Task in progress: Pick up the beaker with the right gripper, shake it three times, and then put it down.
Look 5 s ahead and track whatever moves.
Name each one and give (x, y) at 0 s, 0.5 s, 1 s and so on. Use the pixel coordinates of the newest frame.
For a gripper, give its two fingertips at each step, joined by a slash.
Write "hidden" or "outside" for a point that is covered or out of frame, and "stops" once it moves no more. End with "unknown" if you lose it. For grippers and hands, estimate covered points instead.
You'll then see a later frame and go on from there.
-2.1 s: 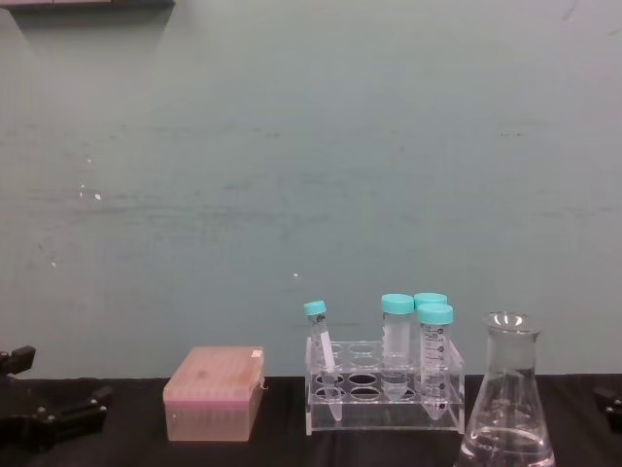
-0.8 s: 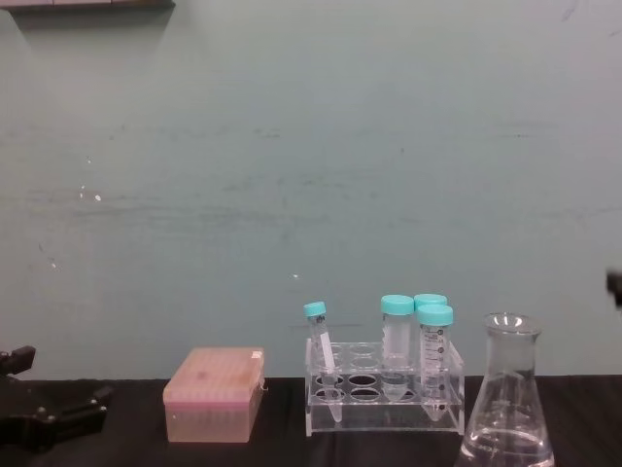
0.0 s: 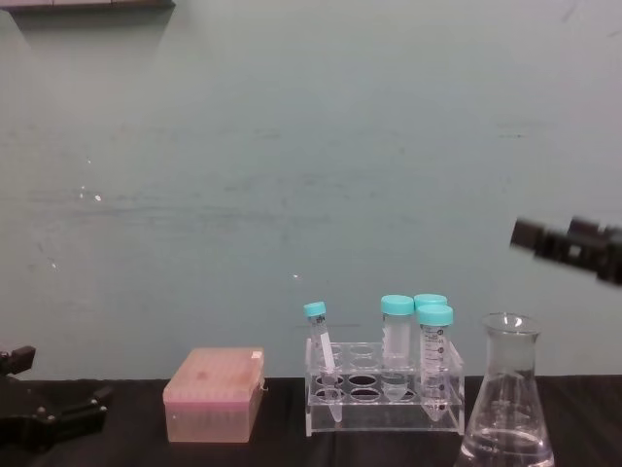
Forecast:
robot's right gripper: (515, 246)/(568, 241) (497, 333)/(553, 322) (476, 364)/(533, 351) (463, 374)/(521, 358) (455, 380)/(514, 363) (453, 383)/(512, 366) (455, 386)/(514, 368) (458, 384)/(517, 366) (459, 387)/(518, 370) (464, 384)/(510, 370) (474, 381)/(501, 373)

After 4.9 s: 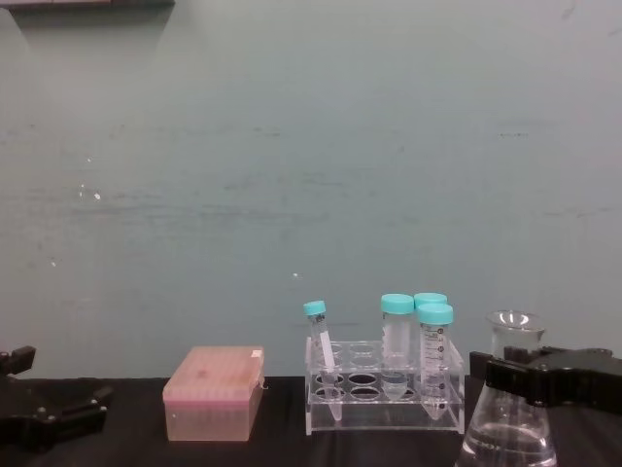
clear glass conical flask: (510, 418) (508, 412) (508, 372) (505, 330) (496, 322) (520, 319) (585, 301) (593, 301) (558, 317) (540, 336) (536, 344)
robot's right gripper: (474, 381)/(501, 373) (474, 381)/(501, 373) (467, 320)/(495, 315) (470, 262)/(497, 263) (523, 261)/(538, 296) (519, 270)/(546, 287) (538, 300)/(556, 266) (536, 303)/(551, 265) (514, 276)/(542, 260) (504, 287)/(534, 281) (500, 295)/(529, 290)

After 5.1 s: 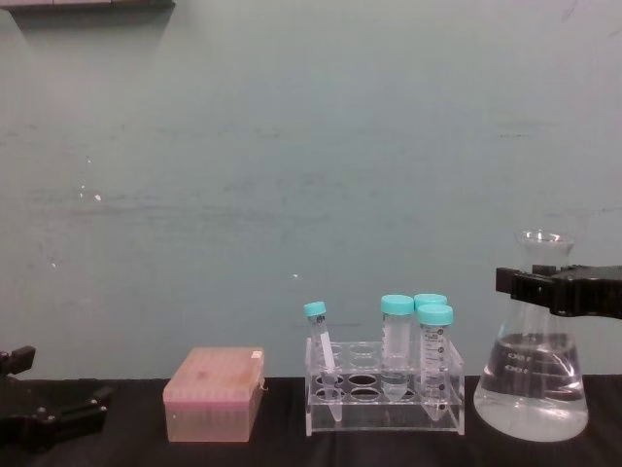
clear glass conical flask: (535, 344) (508, 333) (479, 308) (516, 321) (578, 317) (582, 316) (552, 329) (550, 345) (539, 347) (494, 319) (499, 307)
robot's right gripper: (500, 295)/(529, 289) (482, 266)/(508, 275) (500, 238)/(515, 270) (497, 257)/(522, 273) (534, 298)/(555, 266) (536, 286)/(558, 255) (517, 280)/(547, 277) (514, 297)/(545, 292) (511, 301)/(542, 295) (484, 233)/(505, 257) (506, 239)/(518, 274)

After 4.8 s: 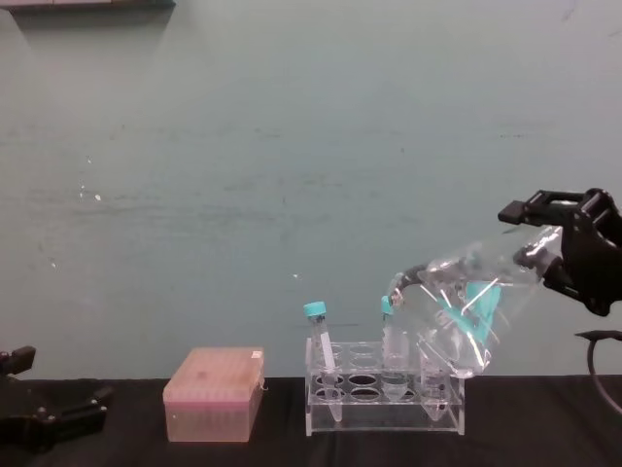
clear glass conical flask: (474, 294) (535, 328) (615, 316) (589, 315) (562, 325) (560, 331) (557, 331) (541, 331) (527, 355) (535, 389) (521, 400)
robot's right gripper: (503, 229)/(514, 265) (516, 268)/(543, 275) (561, 322)/(575, 284) (545, 296)/(566, 264) (528, 275)/(558, 272) (522, 281)/(552, 277) (519, 282)/(549, 276) (514, 279)/(543, 275) (492, 303)/(521, 299) (497, 345)/(526, 338) (484, 354)/(513, 346)

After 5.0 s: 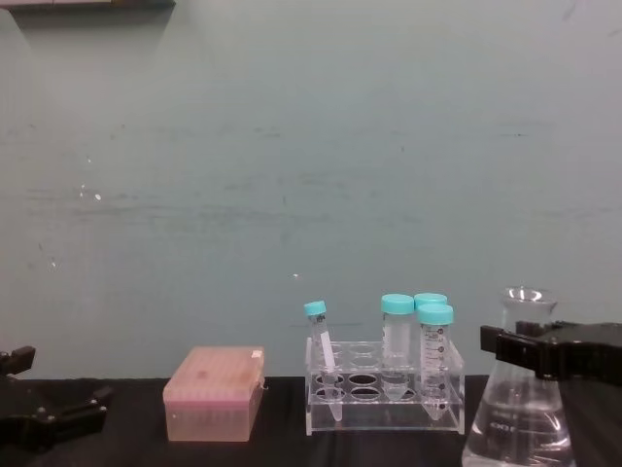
clear glass conical flask: (521, 400) (508, 406) (505, 407) (510, 407) (512, 409) (512, 413) (511, 413) (509, 414) stops
robot's right gripper: (484, 354)/(513, 346) (471, 360)/(499, 353) (470, 362)/(498, 355) (475, 360)/(504, 353) (476, 363)/(505, 357) (475, 369)/(504, 362) (475, 371)/(504, 364) (472, 370)/(501, 363) (470, 373)/(499, 366) (470, 373)/(499, 365) (459, 375)/(510, 362)

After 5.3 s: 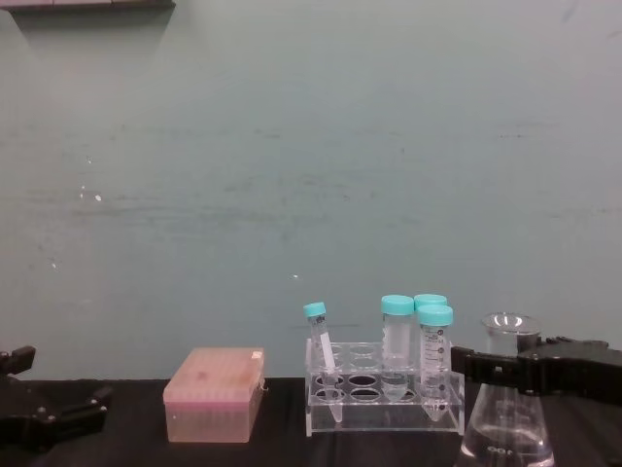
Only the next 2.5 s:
robot's right gripper: (454, 377)/(516, 361) (461, 362)/(524, 347) (478, 300)/(539, 292) (591, 315)/outside (597, 340)/outside (592, 347)/outside

